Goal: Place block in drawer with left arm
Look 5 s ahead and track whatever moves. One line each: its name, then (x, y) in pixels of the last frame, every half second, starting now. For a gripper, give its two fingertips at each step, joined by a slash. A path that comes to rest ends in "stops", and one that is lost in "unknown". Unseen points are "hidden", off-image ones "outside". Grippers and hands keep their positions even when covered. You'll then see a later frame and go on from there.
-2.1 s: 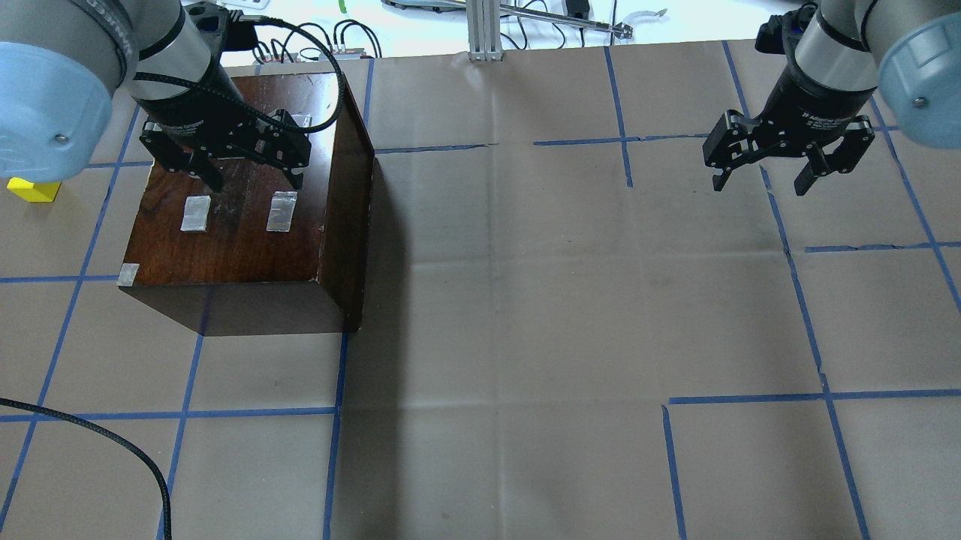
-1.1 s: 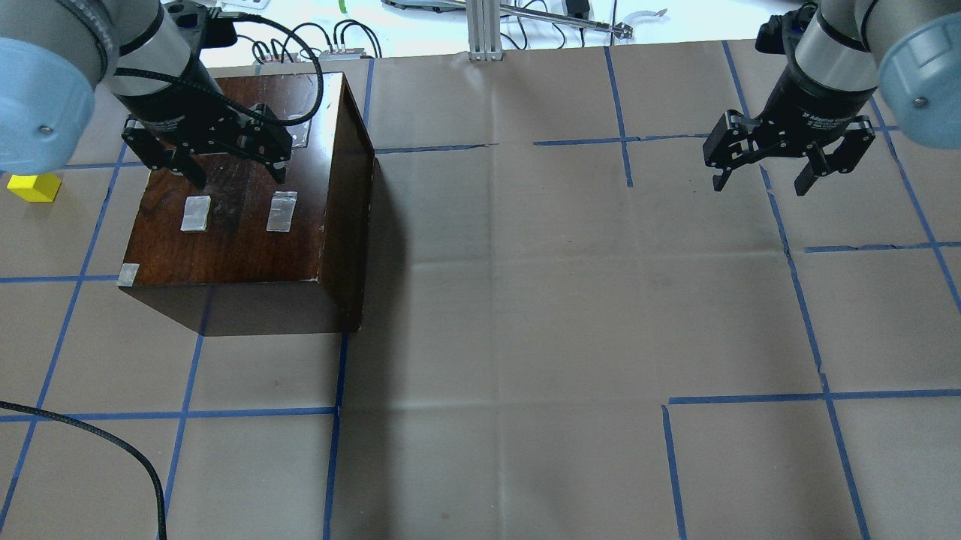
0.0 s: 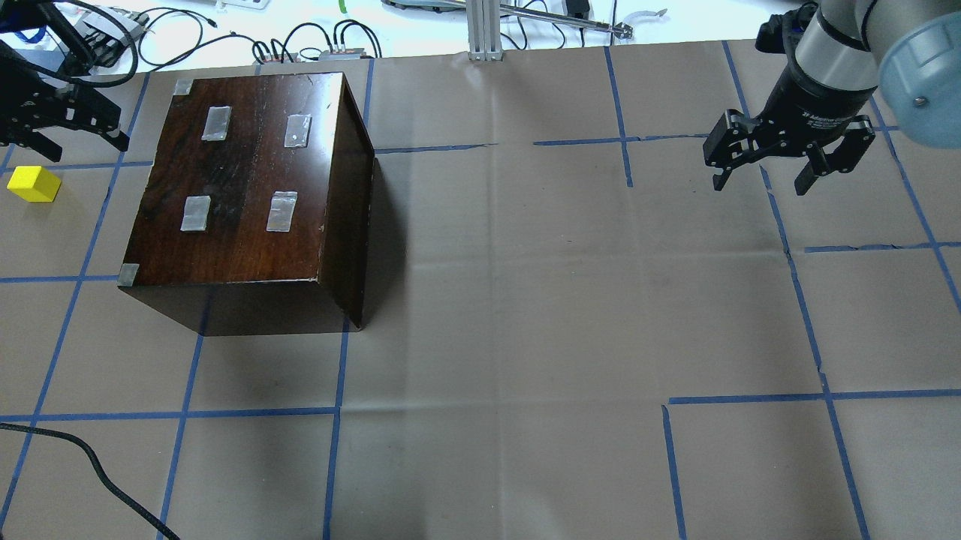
wooden drawer: (237, 199) (237, 199) (237, 199) (237, 199) (237, 199) (237, 199) (237, 199) (232, 199) (218, 200) (200, 201) (180, 203)
robot's left gripper: (64, 157)/(126, 147) (52, 176)/(103, 164) (56, 194)/(102, 180) (78, 205)/(121, 190) (104, 206)/(144, 194) (114, 211)/(153, 199) (122, 214)/(161, 202) (118, 211)/(157, 200) (96, 212)/(134, 201) (75, 214)/(114, 204) (52, 218)/(93, 209)

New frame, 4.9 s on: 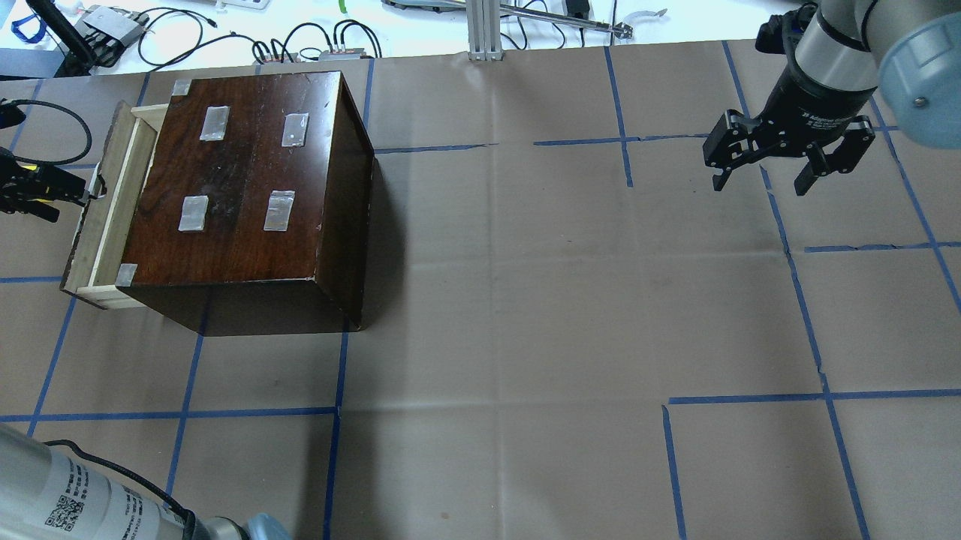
yellow block: (34, 185) (34, 185) (34, 185) (34, 185) (34, 185) (34, 185) (34, 185) (34, 185) (34, 185) (19, 178) (5, 174)
wooden drawer: (185, 202) (168, 204) (161, 204) stops
robot's left gripper: (60, 217)/(100, 207) (35, 221)/(76, 213) (18, 219)/(62, 213) outside/(18, 188) outside outside outside/(23, 159) (12, 181)/(48, 179) (20, 185)/(50, 183) (4, 172)/(28, 171) outside/(4, 172)

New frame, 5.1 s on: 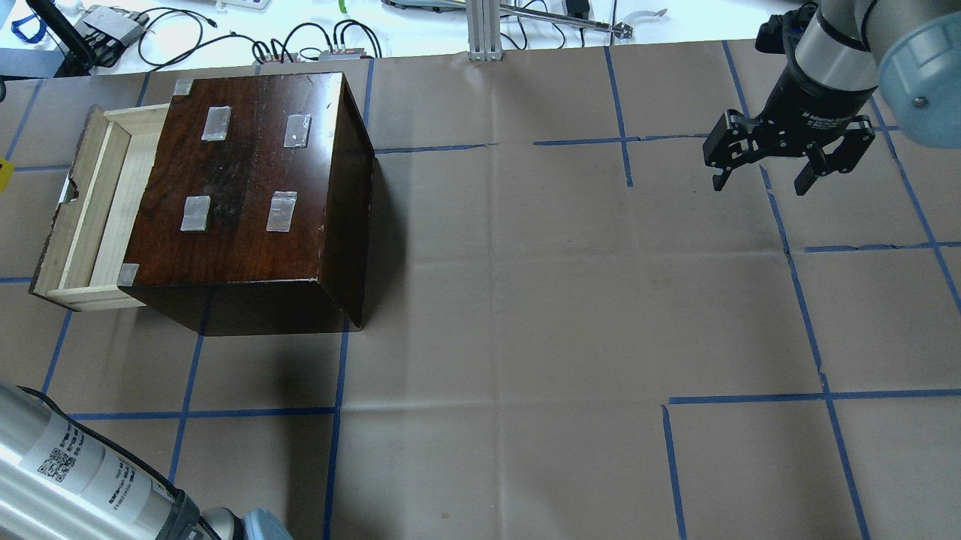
yellow block: (2, 174) (7, 182) (56, 186) (87, 204) (111, 220) (116, 226) stops
robot's left gripper: outside outside (45, 189)/(80, 184) (90, 206)/(123, 201) (111, 222)/(143, 218) (109, 219)/(141, 215) (72, 203)/(130, 196) (48, 196)/(113, 189) (87, 180)/(158, 167) (143, 166)/(219, 150) (211, 179)/(286, 166)

